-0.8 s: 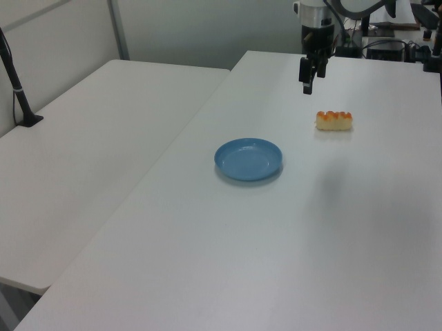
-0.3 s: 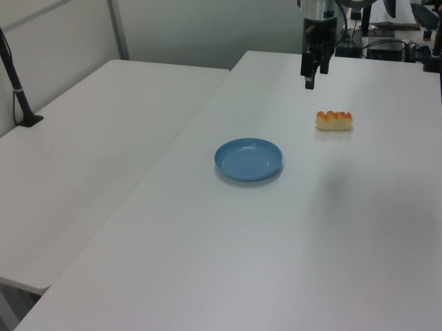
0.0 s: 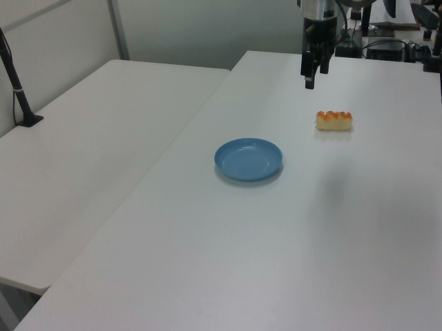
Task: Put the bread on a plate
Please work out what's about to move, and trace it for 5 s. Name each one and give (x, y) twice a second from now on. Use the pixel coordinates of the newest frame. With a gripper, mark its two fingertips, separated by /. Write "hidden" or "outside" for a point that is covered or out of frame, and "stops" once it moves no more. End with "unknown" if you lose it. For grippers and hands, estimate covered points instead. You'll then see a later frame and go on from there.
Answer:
bread roll with orange top: (334, 121) (334, 121) (334, 121) (334, 121) (334, 121) (334, 121) (332, 99) (311, 79) (285, 103) (268, 134) (259, 154)
gripper: (323, 75)/(310, 90) (322, 76)/(312, 91) (330, 84)/(323, 99) (333, 85)/(328, 101) (330, 110)/(325, 126) (329, 122)/(327, 131) (328, 101)/(327, 109) (303, 77)/(300, 83) (279, 105)/(274, 111) (263, 133)/(255, 140) (254, 155)/(245, 163)

